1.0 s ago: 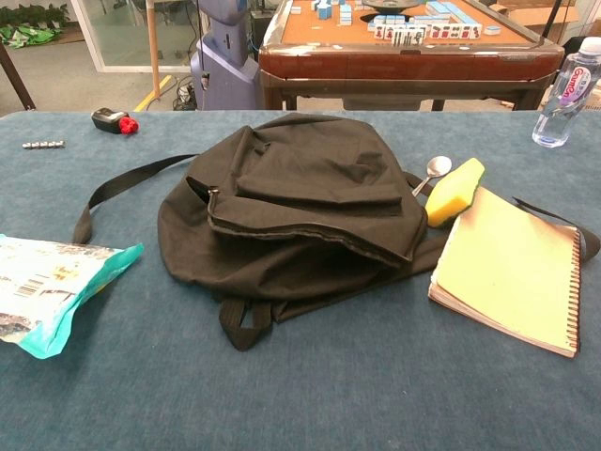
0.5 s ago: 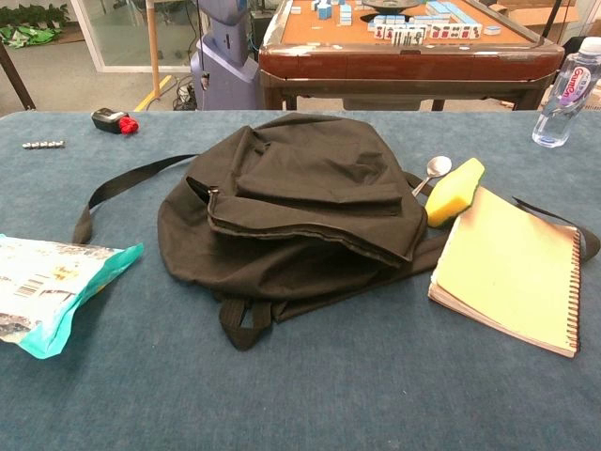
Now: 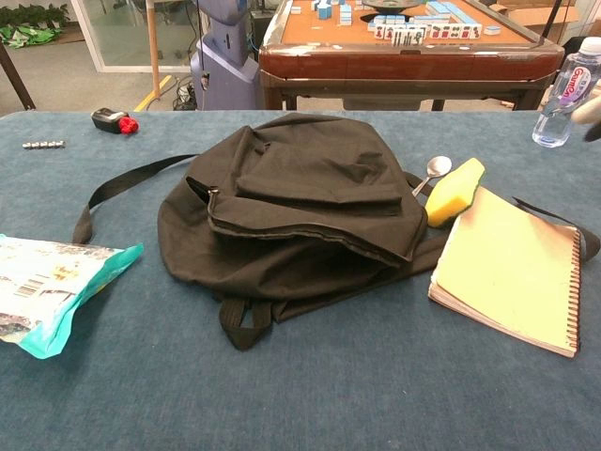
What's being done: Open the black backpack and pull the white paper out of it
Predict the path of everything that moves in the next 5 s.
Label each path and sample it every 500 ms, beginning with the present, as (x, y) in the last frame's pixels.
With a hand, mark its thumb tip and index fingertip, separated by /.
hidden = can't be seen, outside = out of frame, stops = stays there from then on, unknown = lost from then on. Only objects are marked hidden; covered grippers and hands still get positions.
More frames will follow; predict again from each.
black backpack: (293, 216) (293, 216) (293, 216) (293, 215) (293, 214) (294, 209) (298, 201) stops
left robot hand: outside outside outside outside outside outside (142, 164)/(175, 114) (211, 202)/(246, 164) (220, 221)/(257, 185) (212, 228)/(253, 191) (209, 233)/(252, 193)
right robot hand: (599, 221)/(574, 117) (424, 254)/(374, 145) (347, 263)/(307, 166) (357, 216)/(327, 136) (355, 164)/(337, 117) (355, 125)/(352, 107) (381, 98)/(379, 83) (389, 94)/(387, 79) (390, 95)/(388, 80) stops

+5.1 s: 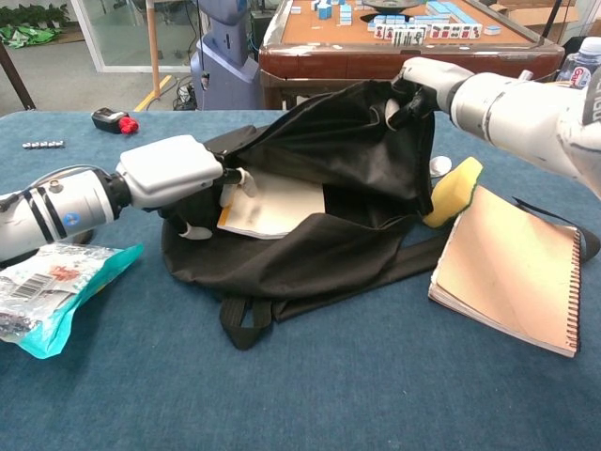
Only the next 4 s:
black backpack: (300, 202) (300, 202) (301, 202) (301, 202) (298, 206) (292, 214) stops
white paper booklet with yellow stripe: (273, 200) (278, 199) (285, 195) (277, 181) (225, 150) (100, 85) (79, 65) (164, 118) (193, 195)
left robot hand: (209, 234)/(253, 194) (232, 230)/(270, 192) (249, 214)/(272, 190) (243, 179)/(254, 167) (181, 124)/(194, 107) (47, 32)/(56, 19) outside (143, 84)/(152, 58) (177, 213)/(219, 119)
right robot hand: (391, 101)/(390, 86) (395, 100)/(393, 85) (399, 101)/(398, 85) (403, 102)/(401, 86) (396, 116)/(393, 98) (377, 159)/(357, 127) (420, 170)/(375, 114) (520, 119)/(473, 58) (566, 120)/(523, 62)

